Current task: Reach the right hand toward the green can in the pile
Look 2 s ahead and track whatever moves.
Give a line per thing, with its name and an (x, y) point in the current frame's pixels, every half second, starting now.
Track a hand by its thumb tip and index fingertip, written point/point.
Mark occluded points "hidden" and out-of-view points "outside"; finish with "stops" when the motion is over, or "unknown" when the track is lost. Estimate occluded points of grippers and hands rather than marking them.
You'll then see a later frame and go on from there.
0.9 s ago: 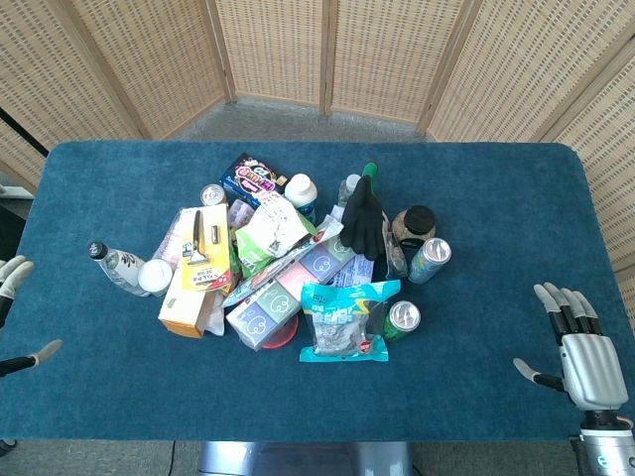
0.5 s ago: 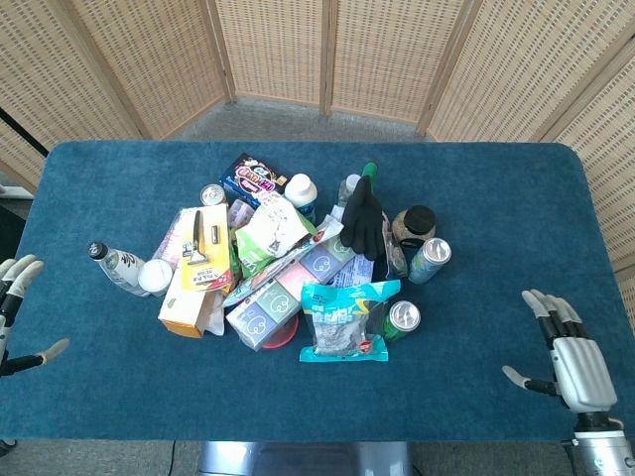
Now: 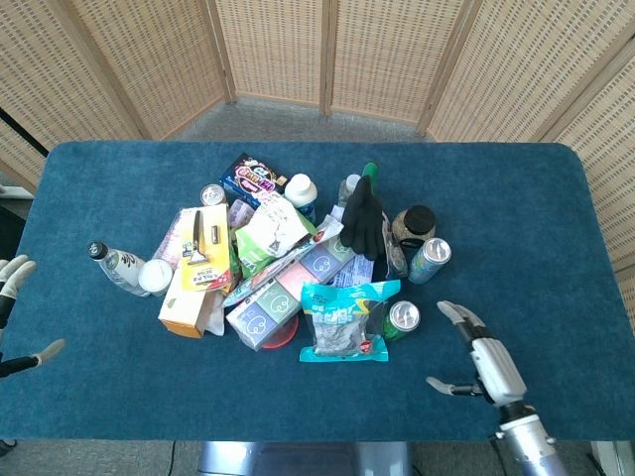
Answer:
right robot hand: (428, 379)/(439, 303) (392, 364)/(405, 290) (386, 351)/(405, 282) (384, 338)/(406, 287) (387, 335)/(403, 309)

